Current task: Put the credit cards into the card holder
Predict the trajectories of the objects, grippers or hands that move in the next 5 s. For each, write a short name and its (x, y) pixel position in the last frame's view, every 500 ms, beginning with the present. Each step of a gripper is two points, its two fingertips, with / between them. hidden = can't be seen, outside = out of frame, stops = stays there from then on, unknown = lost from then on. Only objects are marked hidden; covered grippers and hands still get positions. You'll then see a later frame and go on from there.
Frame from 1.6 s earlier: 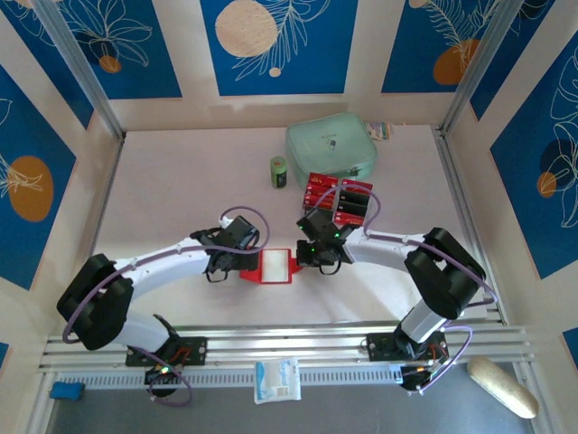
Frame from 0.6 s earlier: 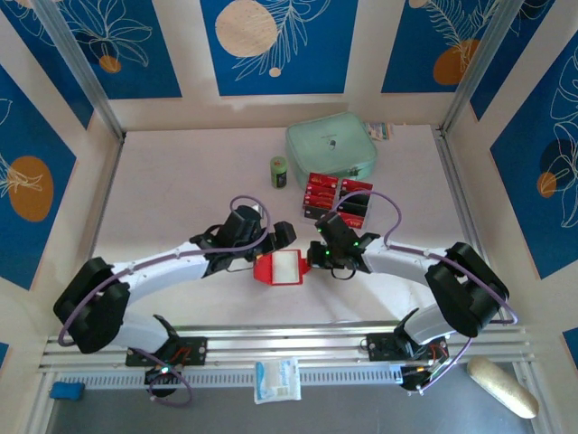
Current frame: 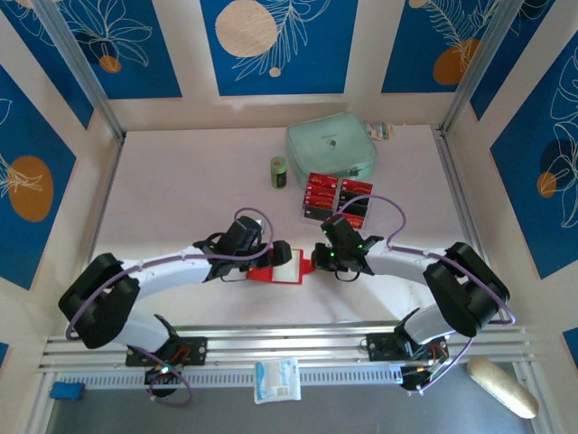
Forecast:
robot's left gripper: (261, 260)/(288, 255) (256, 265)/(284, 264) (253, 265)/(281, 264) (252, 264)/(281, 263) (256, 257)/(285, 261) (253, 261)/(282, 265) (253, 261)/(281, 264) (249, 258)/(279, 261) (243, 263)/(273, 266) stops
robot's right gripper: (316, 260)/(316, 260) (314, 258)/(320, 259) (301, 254)/(302, 254) (305, 264)/(306, 264) (308, 262)/(308, 262) (308, 260)/(309, 260) (295, 248)/(295, 248) (291, 252)/(292, 252) (291, 249)/(292, 249) (286, 248)/(287, 248) (283, 253)/(284, 253)

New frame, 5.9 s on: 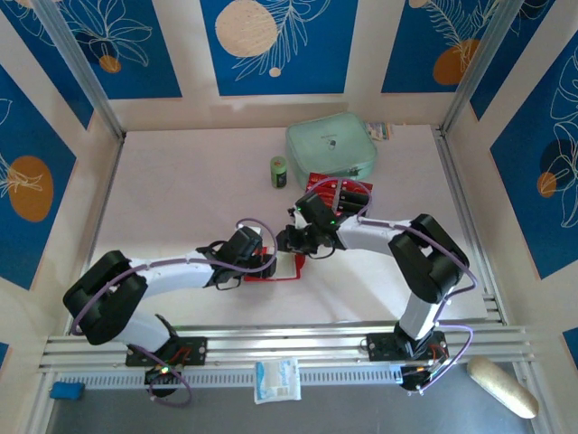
robot's left gripper: (248, 261)/(271, 264) (246, 262)/(269, 265) (241, 258)/(270, 261) (229, 250)/(258, 252) (224, 259)/(254, 260) (225, 265)/(255, 266) (228, 259)/(258, 260) stops
robot's right gripper: (278, 247)/(285, 249) (277, 250)/(287, 253) (269, 249)/(282, 254) (248, 242)/(263, 250) (245, 244)/(259, 254) (256, 231)/(270, 241) (294, 246)/(312, 249) (307, 253)/(308, 254) (315, 260)/(326, 261) (314, 205)/(330, 204) (313, 208)/(323, 202)

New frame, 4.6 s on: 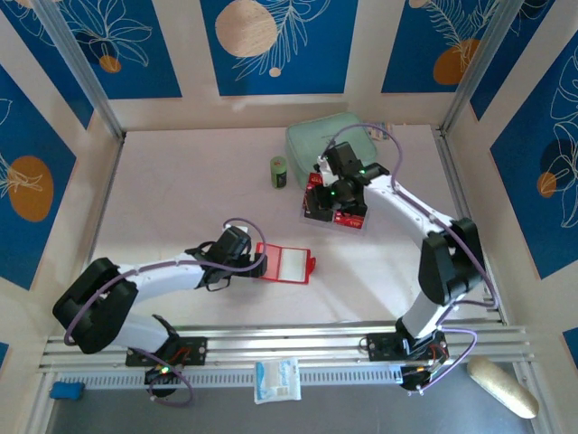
black credit card: (316, 213) (316, 213) (316, 213) (316, 213) (316, 214) (313, 215) (304, 214) (293, 216) (286, 250) (282, 255) (281, 258)
robot's left gripper: (230, 259)/(260, 262) (230, 260)/(260, 262) (230, 259)/(260, 261) (231, 259)/(260, 261) (231, 259)/(260, 261) (231, 260)/(260, 261) (231, 259)/(261, 261) (237, 249)/(267, 253) (225, 263)/(256, 266) stops
robot's right gripper: (313, 205)/(326, 202) (313, 209)/(322, 202) (314, 213)/(321, 206) (313, 213)/(321, 205) (314, 213)/(320, 206) (315, 211)/(315, 211) (307, 204)/(307, 204) (297, 210)/(297, 210) (293, 248)/(293, 248) (290, 254)/(291, 254) (288, 252)/(288, 252)

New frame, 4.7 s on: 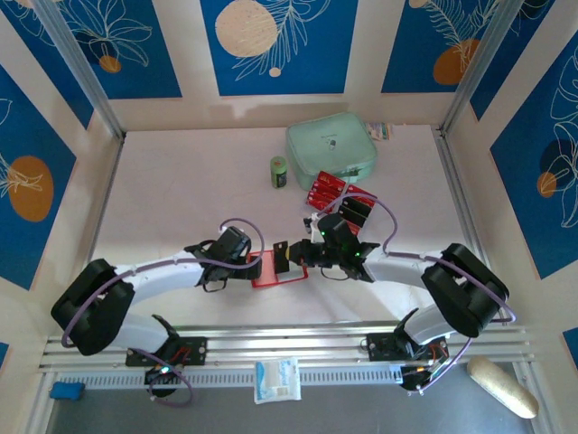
black credit card: (281, 257) (281, 258) (281, 260) (280, 262) (279, 265) (277, 266) (277, 266) (277, 266) (271, 267) (267, 268) (266, 268)
robot's right gripper: (288, 253)/(289, 253) (290, 252)/(290, 252) (289, 254)/(289, 254) (288, 257)/(288, 257) (288, 262)/(289, 262) (281, 261)/(284, 261) (284, 253)/(292, 254) (282, 262)/(284, 262) (274, 265)/(275, 265) (275, 258)/(276, 258) (278, 263)/(278, 263)

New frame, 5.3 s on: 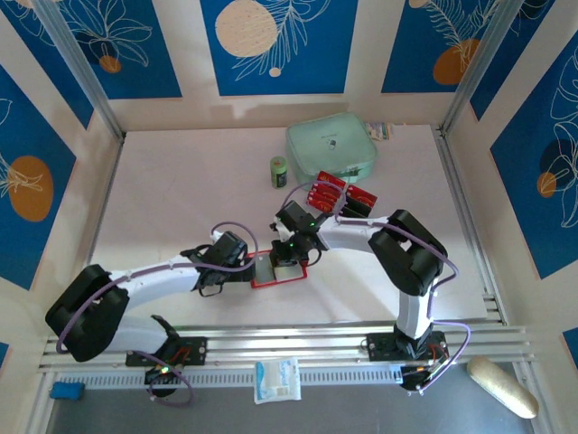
robot's left gripper: (215, 269)/(247, 268) (215, 269)/(247, 268) (216, 264)/(248, 263) (221, 252)/(252, 250) (229, 254)/(260, 253) (247, 244)/(276, 242) (257, 255)/(286, 254) (254, 262)/(282, 263) (254, 261)/(283, 262) (259, 260)/(288, 261) (261, 261)/(286, 262)
robot's right gripper: (274, 264)/(275, 264) (272, 266)/(272, 266) (280, 246)/(289, 245) (300, 253)/(309, 252) (318, 261)/(322, 261) (314, 249)/(315, 249) (299, 255)/(300, 255) (295, 257)/(295, 257) stops

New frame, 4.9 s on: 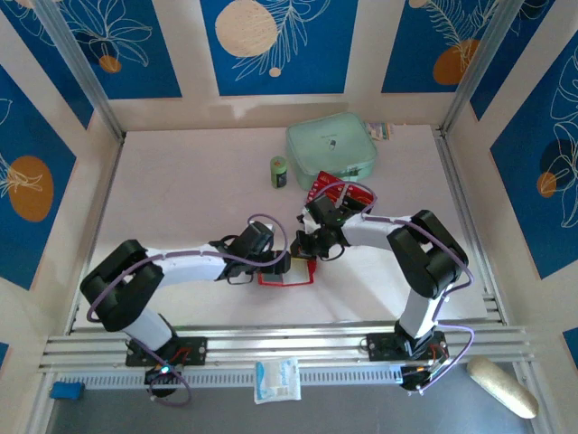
robot's left gripper: (261, 261)/(286, 263) (261, 260)/(286, 262) (261, 260)/(288, 262) (261, 260)/(288, 262) (262, 261)/(282, 263) (261, 261)/(282, 263) (261, 261)/(281, 263) (260, 261)/(281, 263) (246, 257)/(274, 259) (228, 259)/(258, 261) (228, 263)/(258, 265)
robot's right gripper: (293, 256)/(293, 256) (293, 257)/(294, 257) (299, 251)/(300, 251) (293, 257)/(294, 257) (292, 257)/(292, 257) (291, 256)/(300, 258) (289, 256)/(297, 259) (288, 257)/(295, 260) (270, 250)/(284, 254) (250, 256)/(268, 261) (252, 245)/(269, 251)

